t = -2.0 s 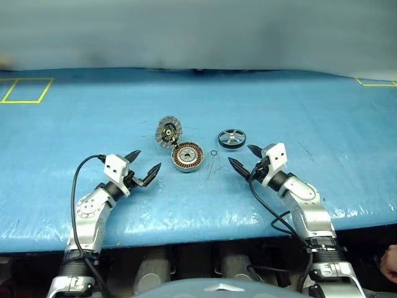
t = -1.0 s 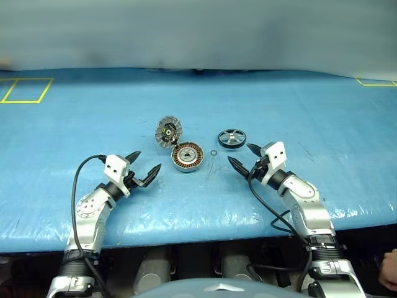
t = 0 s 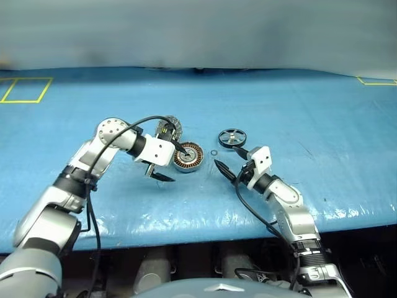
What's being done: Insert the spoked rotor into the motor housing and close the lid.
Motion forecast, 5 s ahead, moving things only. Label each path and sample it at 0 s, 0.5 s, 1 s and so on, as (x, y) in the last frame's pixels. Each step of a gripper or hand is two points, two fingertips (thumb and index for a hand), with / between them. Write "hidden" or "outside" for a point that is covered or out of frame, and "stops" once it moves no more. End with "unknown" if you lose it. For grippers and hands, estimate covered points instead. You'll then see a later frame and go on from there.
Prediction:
motor housing with copper coils: (187, 157) (187, 157) (189, 156) (189, 156) (189, 156) (187, 156) (180, 155) (176, 162) (178, 165) stops
round metal motor lid: (169, 132) (168, 132) (170, 131) (170, 130) (170, 130) (172, 129) (177, 123) (177, 130) (183, 133) stops
left gripper: (187, 153)/(176, 181) (193, 153)/(177, 176) (190, 153)/(174, 176) (191, 151)/(174, 172) (190, 155)/(174, 176) (185, 158)/(177, 168) (176, 154)/(169, 163) (171, 161)/(162, 168) (171, 162)/(162, 169) (159, 165)/(152, 187) (152, 169)/(154, 193)
right gripper: (214, 160)/(232, 147) (216, 161)/(236, 150) (217, 159)/(239, 149) (218, 159)/(240, 150) (219, 160)/(241, 150) (221, 160)/(243, 151) (220, 160)/(242, 151) (217, 162)/(238, 152) (212, 162)/(233, 151) (206, 167)/(225, 155) (202, 165)/(221, 156)

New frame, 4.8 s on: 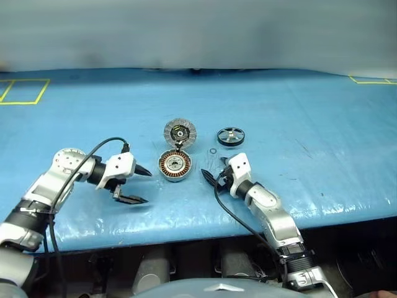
small ring washer: (213, 151) (213, 151) (211, 151) (197, 153) (183, 156) (173, 160) (171, 163) stops
left gripper: (153, 175)/(149, 202) (151, 163)/(161, 184) (150, 165)/(164, 184) (152, 167)/(165, 187) (154, 169)/(167, 190) (155, 171)/(167, 192) (154, 172)/(167, 193) (153, 172)/(166, 193) (152, 173)/(165, 194) stops
right gripper: (201, 169)/(220, 158) (203, 161)/(221, 153) (200, 156)/(216, 149) (190, 157)/(201, 151) (180, 158)/(185, 152) (170, 163)/(175, 156) (170, 165)/(174, 159) (169, 166)/(173, 159) (168, 165)/(172, 160) (168, 161)/(172, 159) (168, 160)/(171, 158)
hand on the left: outside outside (365, 290)/(367, 296) outside outside outside (349, 285)/(354, 292) (344, 277)/(347, 285) (342, 275)/(345, 284) (338, 274)/(342, 282) (336, 272)/(340, 281)

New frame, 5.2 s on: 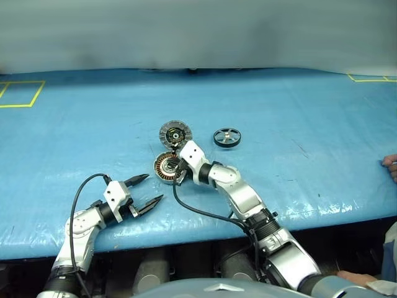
spoked rotor with black rim: (227, 138) (227, 138) (226, 138) (226, 138) (226, 138) (227, 138) (229, 139) (230, 140) (208, 139) (212, 169) (210, 170)
left gripper: (150, 174)/(164, 194) (148, 175)/(163, 195) (148, 176)/(163, 196) (148, 176)/(163, 196) (147, 176)/(162, 195) (142, 175)/(157, 194) (138, 176)/(154, 193) stops
right gripper: (167, 160)/(170, 158) (166, 163)/(168, 160) (164, 164)/(167, 161) (162, 165)/(165, 163) (162, 165)/(166, 162) (192, 152)/(196, 147) (228, 140)/(235, 132) (228, 140)/(236, 132) (230, 137)/(238, 131) (231, 138)/(239, 131) (224, 154)/(230, 146)
hand on the left: (337, 273)/(341, 281) (337, 275)/(341, 282) (330, 269)/(332, 279) (333, 269)/(335, 278) (330, 269)/(332, 279) outside outside (230, 132)/(217, 150) (210, 134)/(206, 148) (211, 174)/(213, 191) outside

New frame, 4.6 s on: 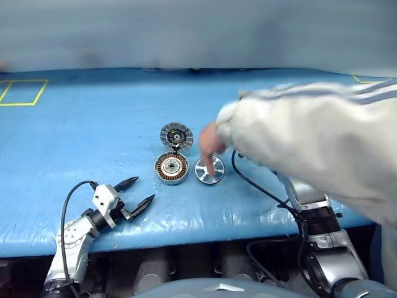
spoked rotor with black rim: (210, 170) (210, 170) (211, 170) (212, 166) (204, 159) (188, 158) (179, 158) (175, 160) (172, 164) stops
right gripper: (231, 140)/(239, 132) (223, 158)/(228, 149) (214, 176)/(216, 166) (216, 171)/(219, 166) (209, 165)/(212, 161) (194, 164)/(196, 161) (184, 163)/(186, 160) (181, 165)/(183, 161) (178, 167)/(180, 160) (176, 163)/(178, 157) (177, 157)/(179, 154)

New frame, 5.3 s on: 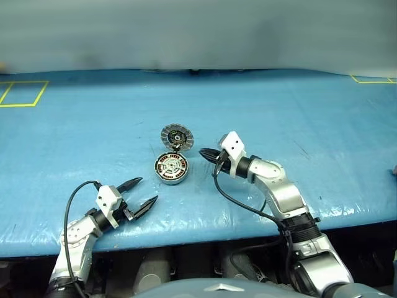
round metal motor lid: (177, 138) (178, 137) (171, 161) (171, 164) stops
right gripper: (198, 151)/(201, 149) (190, 124)/(192, 121) (166, 158)/(167, 155) (165, 167)/(167, 161) (163, 170)/(170, 156) (163, 171)/(172, 153) stops

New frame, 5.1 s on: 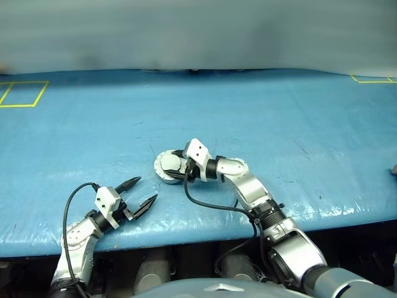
motor housing with copper coils: (171, 168) (172, 167) (172, 167) (173, 167) (174, 167) (176, 167) (179, 167) (179, 166) (178, 166) (177, 163) (179, 157)
round metal motor lid: (171, 165) (171, 164) (171, 164) (173, 164) (174, 164) (176, 164) (178, 165) (178, 164) (177, 163) (177, 161) (179, 155)
left gripper: (141, 177)/(158, 194) (138, 174)/(154, 189) (150, 168)/(154, 172) (154, 167)/(157, 170) (158, 166)/(160, 168) (162, 166)/(163, 168) (164, 167)/(166, 169) (166, 169)/(168, 171) (167, 169)/(168, 171) (162, 165)/(163, 167) (149, 154)/(151, 155)
right gripper: (163, 171)/(172, 152) (163, 170)/(171, 151) (163, 170)/(171, 151) (164, 170)/(173, 151) (165, 170)/(174, 151) (167, 171)/(177, 152) (171, 169)/(184, 151) (182, 158)/(192, 152) (188, 159)/(192, 162) (186, 161)/(190, 165) (190, 157)/(193, 161)

